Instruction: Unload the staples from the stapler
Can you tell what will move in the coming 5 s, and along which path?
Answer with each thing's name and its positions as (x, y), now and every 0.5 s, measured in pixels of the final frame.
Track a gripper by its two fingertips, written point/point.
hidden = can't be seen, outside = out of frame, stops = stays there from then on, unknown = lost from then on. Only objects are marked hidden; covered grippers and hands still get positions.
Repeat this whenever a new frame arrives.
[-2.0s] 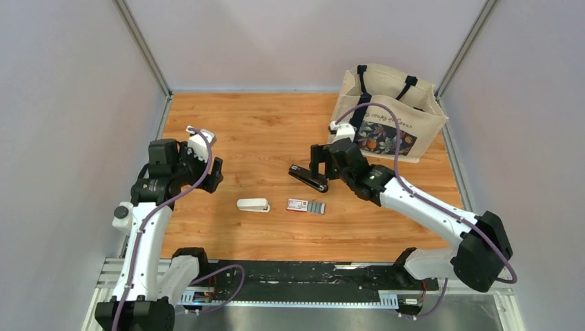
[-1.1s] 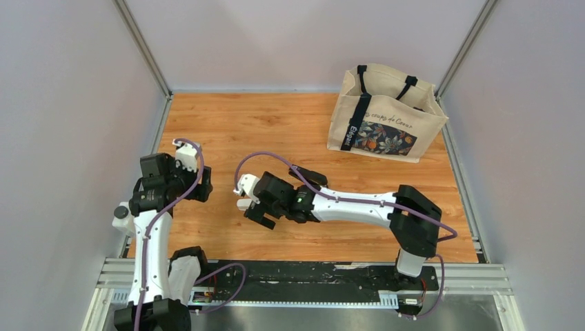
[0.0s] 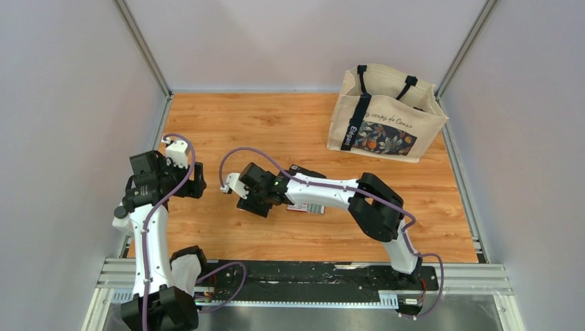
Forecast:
white stapler: (253, 205) (247, 200) (243, 181) (241, 177) (238, 178) (237, 178) (246, 191) (250, 198) (249, 191) (247, 178) hidden
robot's left gripper: (183, 180)/(205, 184) (183, 180)/(205, 186) (199, 190)/(215, 202) (217, 195)/(229, 211) (217, 185)/(228, 199) (223, 189)/(229, 197) (223, 195)/(225, 198) (228, 197)/(228, 198) (226, 188)/(229, 195) (223, 183)/(230, 194) (197, 158)/(212, 165)
robot's right gripper: (258, 210)/(262, 197) (253, 202)/(255, 196) (253, 188)/(259, 184) (249, 183)/(255, 181) (245, 187)/(250, 185) (244, 187)/(249, 186) (253, 203)/(258, 201) (261, 217)/(266, 214) (257, 202)/(262, 199) (254, 190)/(260, 186) (245, 201)/(250, 197)

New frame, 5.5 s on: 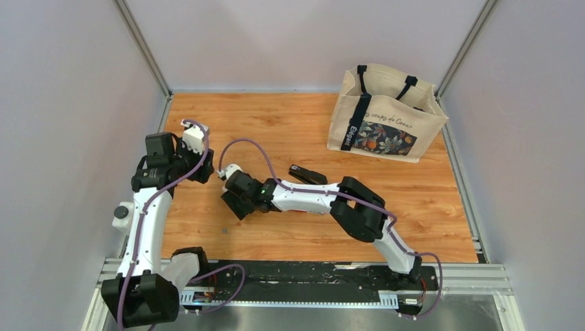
small staple box: hidden (306, 206) (306, 206) (312, 209) (317, 213) stops
robot's left gripper: (198, 163)/(213, 169) (199, 167)/(217, 174) (199, 167)/(217, 175) (199, 166)/(217, 176) (202, 166)/(219, 176) (201, 167)/(218, 178) (202, 169)/(219, 180) (203, 171)/(220, 182) (204, 171)/(221, 182) (204, 174)/(222, 187) (205, 176)/(223, 189)
robot's right gripper: (239, 210)/(252, 197) (273, 190)/(288, 180) (284, 199)/(296, 192) (293, 204)/(305, 198) (297, 210)/(311, 204) (310, 202)/(323, 198) (314, 201)/(324, 199) (322, 206)/(330, 205) (316, 193)/(332, 189) (305, 176)/(321, 165) (310, 183)/(323, 172)

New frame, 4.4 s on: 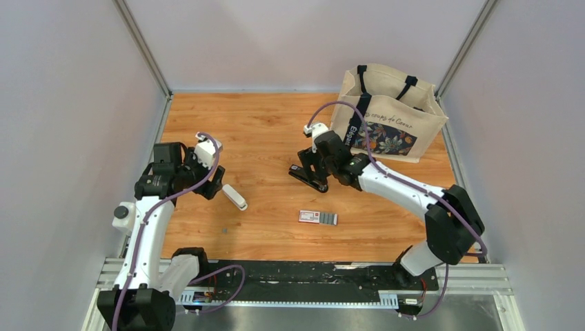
black stapler: (308, 177) (308, 177) (306, 178) (300, 176) (289, 171) (282, 174) (281, 173) (281, 170) (282, 167) (285, 172) (289, 184)
robot's left gripper: (205, 174)/(222, 186) (205, 176)/(222, 189) (208, 177)/(224, 190) (217, 174)/(233, 188) (238, 175)/(252, 190) (255, 183)/(266, 199) (264, 187)/(274, 202) (267, 187)/(275, 199) (267, 189)/(269, 193) (260, 183)/(261, 184) (256, 173)/(256, 175)
robot's right gripper: (307, 171)/(325, 162) (310, 183)/(324, 171) (312, 184)/(319, 178) (304, 178)/(310, 175) (295, 165)/(301, 164) (290, 168)/(296, 168) (286, 168)/(292, 168) (288, 170)/(293, 170) (290, 170)/(296, 171) (297, 191)/(302, 191) (299, 209)/(304, 207)

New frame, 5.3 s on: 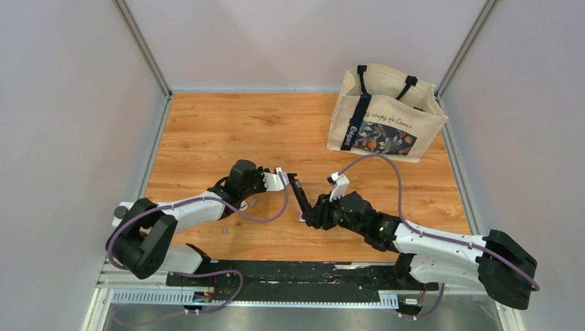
black stapler: (292, 191) (292, 171) (285, 159) (293, 160) (300, 161) (292, 158) (289, 170) (288, 175) stops
robot's left gripper: (257, 172)/(258, 174) (262, 169)/(263, 171) (267, 178)/(268, 181) (258, 184)/(265, 205) (248, 176)/(257, 195) (245, 170)/(254, 187) (242, 166)/(248, 186) (253, 159)/(253, 180) (257, 170)/(253, 189) (261, 172)/(255, 190) (261, 172)/(257, 183)
robot's right gripper: (303, 216)/(308, 214) (302, 202)/(308, 200) (288, 175)/(295, 173) (301, 146)/(307, 145) (297, 153)/(304, 151) (287, 147)/(294, 145) (286, 172)/(292, 169) (288, 166)/(304, 161) (319, 170)/(333, 166) (328, 172)/(340, 170) (330, 172)/(340, 170)

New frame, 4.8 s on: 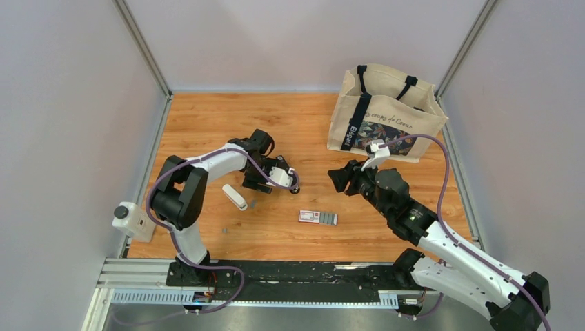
gray staple strip: hidden hidden hidden hidden hidden (296, 155) (294, 150) (296, 150) (296, 149) (297, 151) (310, 165)
robot's left gripper: (262, 171)/(256, 188) (258, 176)/(254, 184) (259, 177)/(256, 184) (258, 181)/(257, 181) (277, 152)/(277, 152) (297, 146)/(297, 146) (295, 141)/(295, 141) (297, 143)/(297, 143) (298, 144)/(297, 144) (298, 144)/(298, 145) (295, 133)/(298, 142)
robot's right gripper: (330, 172)/(340, 169) (332, 172)/(341, 170) (332, 172)/(340, 170) (333, 171)/(341, 170) (335, 165)/(344, 163) (312, 165)/(318, 158) (305, 157)/(310, 149) (296, 155)/(301, 147) (293, 153)/(296, 147) (294, 151)/(295, 150) (306, 171)/(307, 170)

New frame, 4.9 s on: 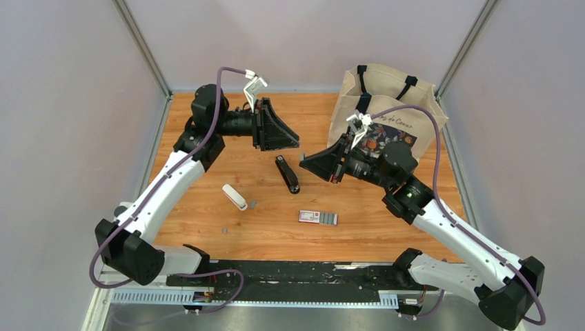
gray staple strip: (302, 158) (331, 182) (355, 200) (357, 200) (359, 198) (357, 198) (354, 199) hidden hidden hidden hidden
robot's left gripper: (299, 137)/(300, 143) (297, 175)/(303, 185) (306, 191)/(310, 199) (309, 194)/(314, 202) (311, 199)/(315, 206) (309, 207)/(312, 213) (288, 165)/(300, 181) (253, 152)/(269, 168) (248, 157)/(264, 173) stops
robot's right gripper: (300, 162)/(301, 161) (328, 192)/(329, 191) (353, 206)/(355, 206) (356, 206)/(358, 206) (356, 205)/(358, 205) (357, 203)/(359, 203) (342, 213)/(345, 213) (328, 218)/(331, 217) (322, 219)/(325, 218) stops

